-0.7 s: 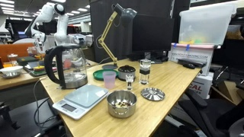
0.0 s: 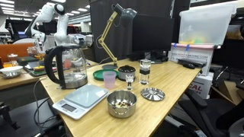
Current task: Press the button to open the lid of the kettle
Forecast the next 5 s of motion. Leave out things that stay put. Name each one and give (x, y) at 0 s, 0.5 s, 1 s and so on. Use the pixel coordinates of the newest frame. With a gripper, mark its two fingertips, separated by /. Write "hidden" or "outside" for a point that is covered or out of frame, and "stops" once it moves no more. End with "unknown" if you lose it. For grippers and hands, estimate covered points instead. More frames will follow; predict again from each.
gripper: outside outside (2, 16)/outside (2, 15)/outside (17, 27)/(7, 22) (37, 34)/(28, 30) (44, 40)/(41, 39) (48, 40)/(47, 40) (48, 41)/(48, 41) (48, 43)/(48, 43) (45, 45)/(45, 45)

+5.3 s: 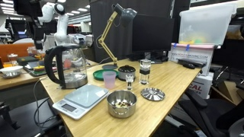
glass electric kettle with hinged lid: (67, 67) (67, 67) (67, 67) (67, 67) (67, 67) (67, 67) (68, 66) (69, 64) (70, 62) stops
gripper: (40, 50)/(40, 50) (40, 55)/(39, 55) (44, 50)/(44, 50) (46, 50)/(46, 50) (46, 50)/(46, 50) (46, 51)/(46, 51) (46, 52)/(46, 51) (50, 50)/(50, 50) (54, 43)/(54, 43) (41, 31)/(41, 31) (26, 22)/(24, 20)

